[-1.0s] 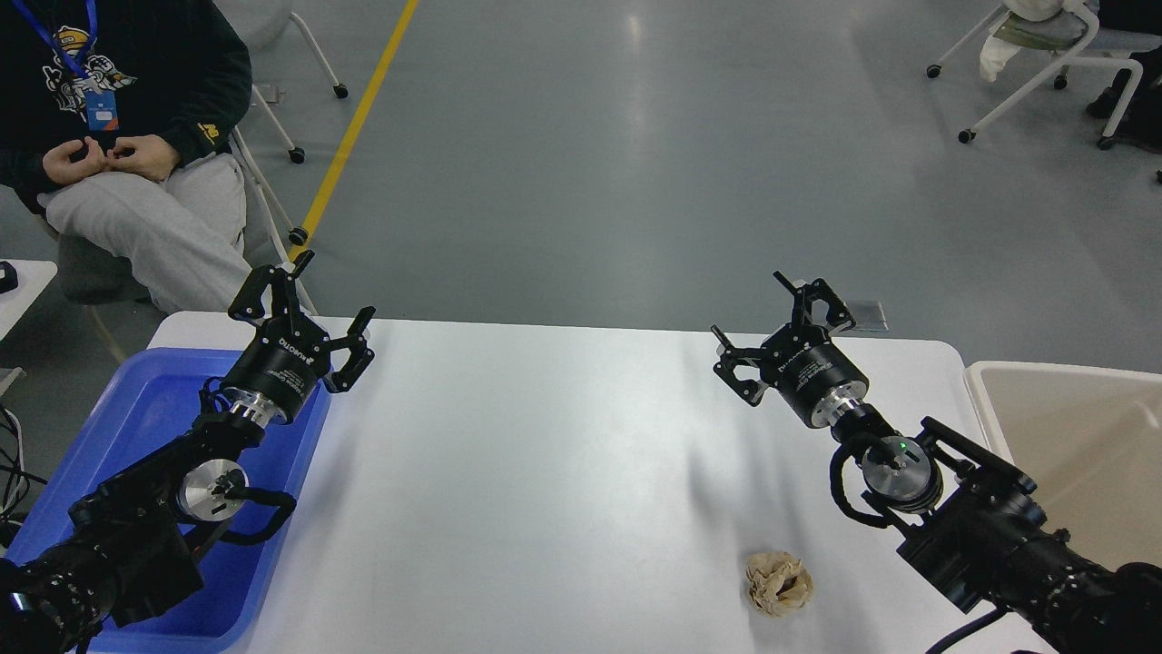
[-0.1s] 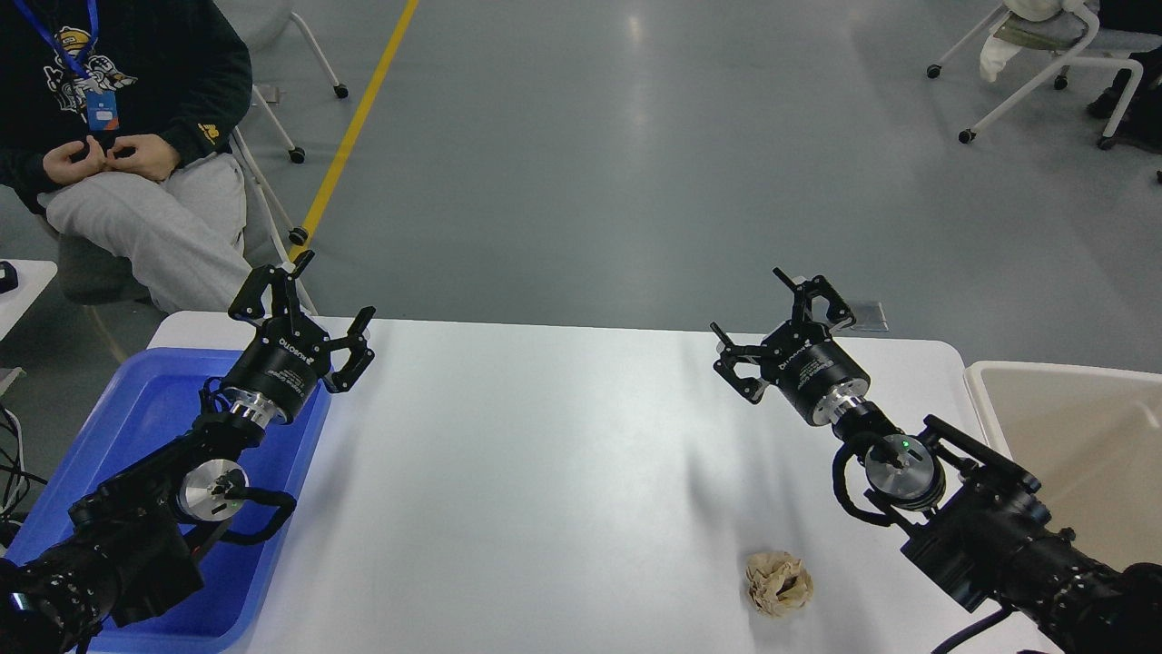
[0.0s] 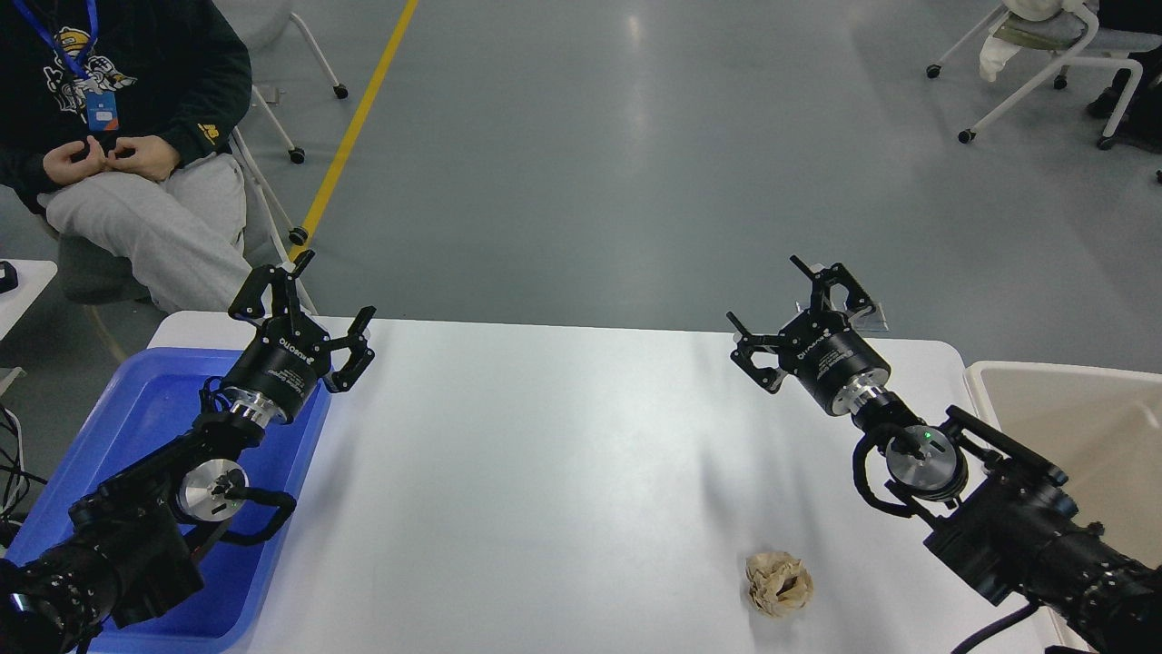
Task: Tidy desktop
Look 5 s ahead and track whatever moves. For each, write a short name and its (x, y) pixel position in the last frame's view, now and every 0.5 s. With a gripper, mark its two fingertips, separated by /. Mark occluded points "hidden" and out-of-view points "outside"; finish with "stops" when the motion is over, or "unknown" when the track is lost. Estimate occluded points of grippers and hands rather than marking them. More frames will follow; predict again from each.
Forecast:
robot's right gripper: (798, 263)/(739, 311) (864, 219)/(812, 286) (851, 287)/(837, 363) (800, 418)/(830, 481) (777, 513)/(832, 552) (768, 514)/(827, 541) (755, 533)/(814, 557) (741, 551)/(800, 573) (743, 545)/(799, 565) (739, 552)/(792, 569) (754, 564)/(754, 564)

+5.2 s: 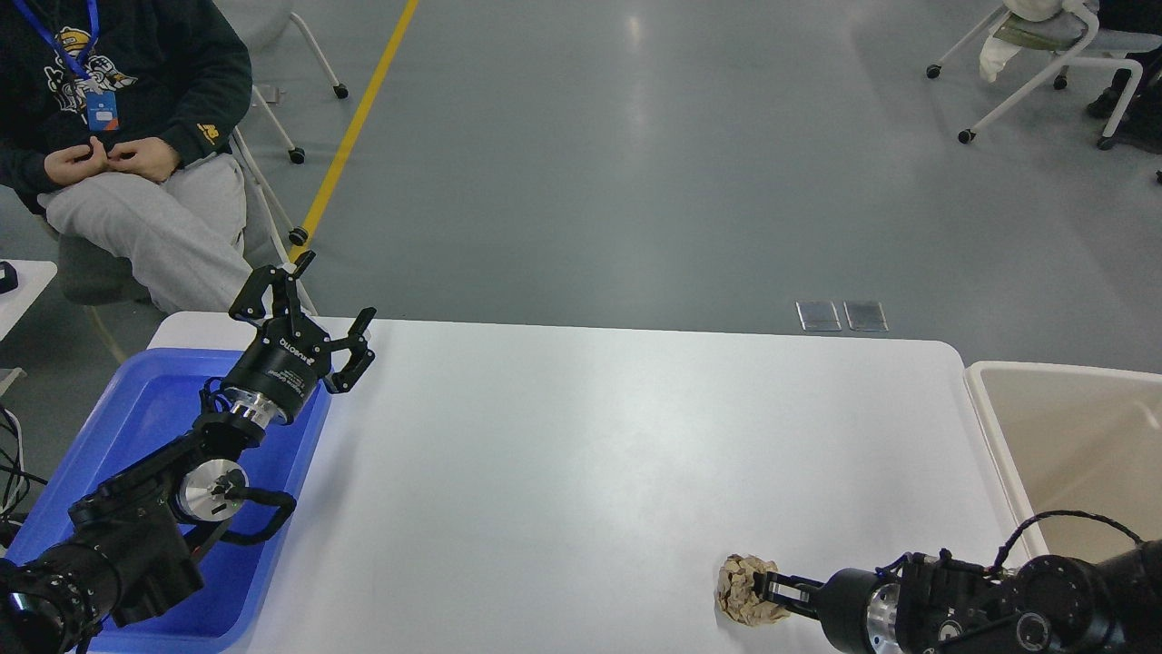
crumpled brown paper ball: (752, 590) (779, 546) (862, 446) (1009, 341) (1126, 350) (1132, 412) (1110, 466) (1099, 487) (1097, 490) hidden hidden
robot's right gripper: (753, 566)/(753, 566) (769, 531)/(769, 531) (865, 413)/(865, 413) (1018, 306)/(1018, 306) outside outside (1138, 478)/(1138, 478) (1127, 498)/(1127, 498) (1157, 484)/(1120, 547) (1146, 464)/(1110, 527) (1043, 332)/(987, 384)

